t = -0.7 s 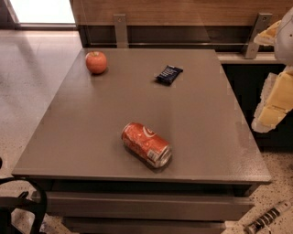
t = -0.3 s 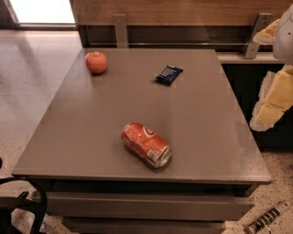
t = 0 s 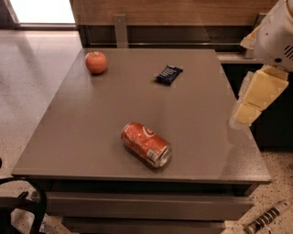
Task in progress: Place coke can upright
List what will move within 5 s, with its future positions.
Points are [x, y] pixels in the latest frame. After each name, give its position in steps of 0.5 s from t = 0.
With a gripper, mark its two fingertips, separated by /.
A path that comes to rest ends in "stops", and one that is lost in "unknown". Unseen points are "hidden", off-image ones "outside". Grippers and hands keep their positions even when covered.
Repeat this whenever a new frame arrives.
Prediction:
robot gripper: [236, 125]/[242, 44] [189, 135]/[210, 59] [158, 147]/[190, 75] [142, 155]/[180, 88] [137, 156]/[176, 90] [128, 162]/[171, 100] [118, 169]/[166, 110] [116, 168]/[166, 120] [125, 161]/[159, 128] [132, 154]/[153, 133] [133, 150]/[152, 130]

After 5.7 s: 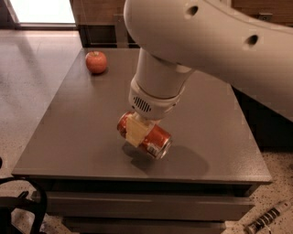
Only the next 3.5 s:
red coke can: [144, 135] [144, 112] [148, 105] [157, 105] [166, 106] [176, 114] [181, 118] [182, 119]
robot gripper: [133, 144]/[151, 125] [132, 122]/[149, 103] [139, 113]/[153, 94] [151, 112]/[160, 93] [162, 114]/[170, 95] [173, 122]/[180, 104] [178, 127]/[185, 109] [178, 128]/[186, 110]

